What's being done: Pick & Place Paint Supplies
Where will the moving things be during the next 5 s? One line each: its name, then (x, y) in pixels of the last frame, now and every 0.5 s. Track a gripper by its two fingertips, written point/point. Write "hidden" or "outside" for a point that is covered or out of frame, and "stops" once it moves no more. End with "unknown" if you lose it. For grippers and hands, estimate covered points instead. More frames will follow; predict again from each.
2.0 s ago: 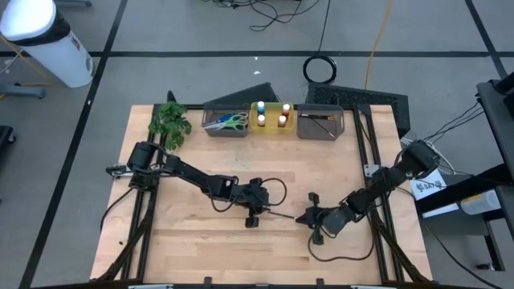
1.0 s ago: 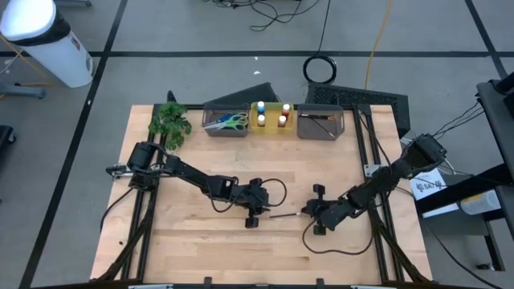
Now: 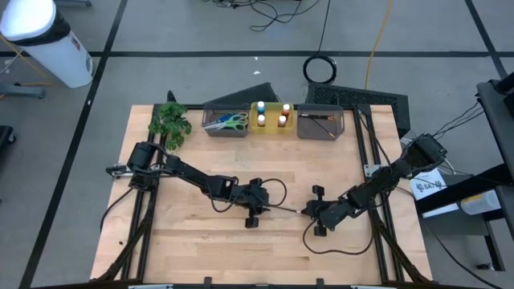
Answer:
thin dark paintbrush: (286, 209) (286, 206) (286, 204) (286, 206) (285, 204) (282, 199) (279, 193) stops
robot's left gripper: (271, 207)/(270, 211) (273, 195)/(274, 204) (275, 192)/(274, 205) (278, 197)/(276, 208) (273, 208)/(272, 209) (273, 211)/(273, 212) (266, 193)/(266, 193) stops
robot's right gripper: (301, 213)/(301, 213) (302, 213)/(302, 213) (303, 213)/(303, 213) (302, 213)/(302, 213) (302, 212)/(302, 212) (305, 204)/(305, 204) (305, 190)/(305, 188) (288, 199)/(289, 185) (284, 198)/(285, 191) stops

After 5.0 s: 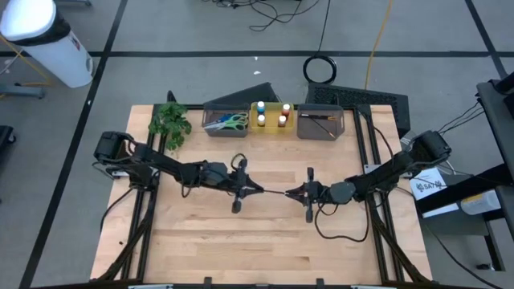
thin dark paintbrush: (276, 192) (274, 182) (308, 132) (318, 124) (312, 126) stops
robot's left gripper: (264, 190)/(264, 192) (255, 181)/(255, 184) (255, 183)/(254, 186) (255, 181)/(255, 184) (250, 180)/(250, 184) (214, 173)/(214, 176) (201, 166)/(200, 169) (200, 167)/(199, 170) (200, 167)/(200, 171) (202, 171)/(202, 174) (205, 173)/(204, 176)
robot's right gripper: (285, 195)/(285, 195) (288, 187)/(288, 186) (312, 137)/(312, 137) (327, 123)/(329, 122) (324, 122)/(328, 119) (317, 139)/(318, 134) (318, 141)/(319, 136) (316, 157)/(317, 151) (325, 158)/(326, 151) (324, 161)/(325, 154) (322, 163)/(323, 156)

